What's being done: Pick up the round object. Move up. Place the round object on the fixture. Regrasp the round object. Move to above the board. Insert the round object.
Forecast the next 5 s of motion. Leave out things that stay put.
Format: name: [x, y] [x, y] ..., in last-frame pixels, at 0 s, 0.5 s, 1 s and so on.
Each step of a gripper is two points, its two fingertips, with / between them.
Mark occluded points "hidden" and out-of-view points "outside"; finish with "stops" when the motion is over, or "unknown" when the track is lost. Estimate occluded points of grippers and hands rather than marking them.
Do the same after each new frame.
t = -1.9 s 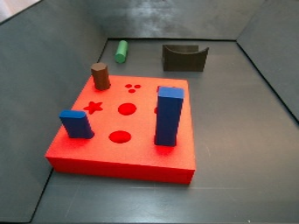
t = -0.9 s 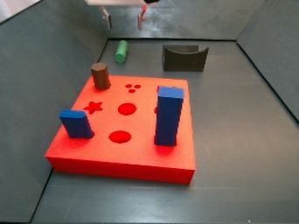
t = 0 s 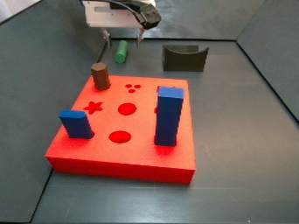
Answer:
green cylinder: [121, 51] [121, 51] [122, 51] [121, 51] [121, 49] [121, 38] [120, 23] hidden hidden hidden hidden
gripper: [138, 49]/[113, 49] [137, 56]/[112, 55] [130, 57]/[119, 57] [128, 57]/[117, 57] [129, 56]/[118, 56] [128, 44]/[116, 44] [128, 29]/[116, 29] [126, 13]/[114, 13] outside outside outside

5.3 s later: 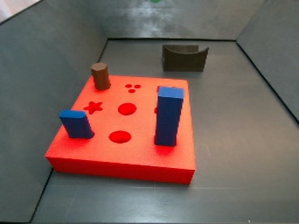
green cylinder: [156, 0] [167, 0] [178, 0] [184, 4] [186, 16] [185, 39] [185, 49] stops
gripper: outside/[149, 0] [176, 4]/[161, 5] [187, 6]/[173, 7] [198, 6]/[183, 6] [196, 19]/[182, 19] [193, 45]/[180, 44] [200, 55]/[173, 54] [204, 37]/[175, 36] [209, 17]/[178, 14] [215, 3]/outside [214, 3]/outside

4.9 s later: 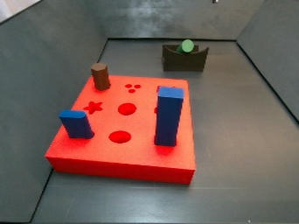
green cylinder: [185, 49] [185, 49] [185, 49] [185, 49] [185, 49] [185, 49] [185, 49] [185, 49] [185, 49] [185, 43] [190, 19]
gripper: [214, 3]/outside [212, 3]/outside outside outside outside [204, 7]/[172, 6] [199, 31]/[170, 31] [197, 47]/[170, 47] [197, 50]/[171, 50] [191, 43]/[179, 43] [197, 19]/[184, 19]

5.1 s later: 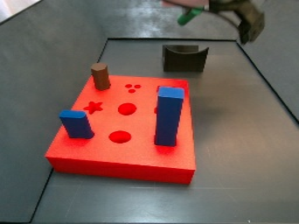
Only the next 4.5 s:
green cylinder: [191, 14] [192, 0] hidden hidden hidden hidden hidden [135, 38] [128, 69] [123, 82]
gripper: [198, 13]/[185, 14] outside outside outside outside outside outside [150, 33]/[125, 32] [140, 69]/[118, 69] [134, 79]/[113, 78]

